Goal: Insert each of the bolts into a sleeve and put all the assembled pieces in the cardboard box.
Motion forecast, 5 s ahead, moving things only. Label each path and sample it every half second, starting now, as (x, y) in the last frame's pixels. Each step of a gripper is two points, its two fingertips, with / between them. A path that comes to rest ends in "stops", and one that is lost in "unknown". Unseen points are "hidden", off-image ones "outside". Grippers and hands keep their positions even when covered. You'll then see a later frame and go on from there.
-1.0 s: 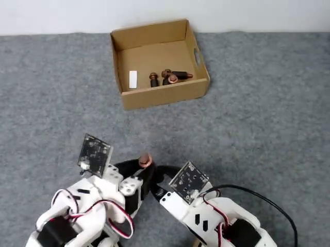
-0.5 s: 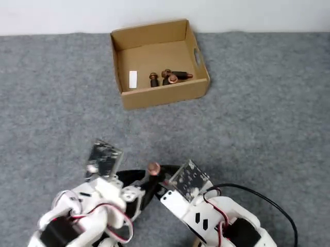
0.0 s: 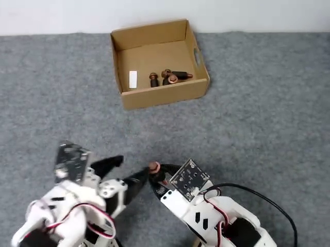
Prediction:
copper bolt: (158, 173) (189, 153) (204, 143) (187, 111) (169, 80) (157, 63) (155, 73) (156, 80) stops
black sleeve: (158, 176) (188, 157) (204, 147) (186, 114) (169, 82) (157, 69) (155, 76) hidden hidden (157, 89) (157, 89)
bolt in black sleeve: (154, 82) (154, 82) (154, 82) hidden hidden hidden hidden (142, 83) (136, 84) stops
left gripper: (123, 158)/(148, 170) (71, 150)/(78, 149) (84, 166)/(93, 165) (84, 167)/(93, 165) stops
right gripper: (151, 180)/(160, 167) (182, 157)/(195, 151) (196, 148)/(210, 146) (180, 117)/(193, 114) (164, 86)/(176, 83) (154, 73)/(165, 70) (153, 79)/(167, 75) (153, 79)/(168, 75) (156, 78)/(171, 74) (192, 77)/(210, 77) (231, 101)/(250, 105)

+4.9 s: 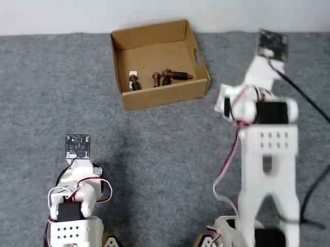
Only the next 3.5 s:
right gripper: (230, 92)/(249, 96) (234, 135)/(252, 139) (228, 161)/(243, 164) (240, 173)/(254, 178) (252, 186)/(264, 193) (252, 186)/(264, 193) (250, 183)/(261, 189) (249, 182)/(259, 187)

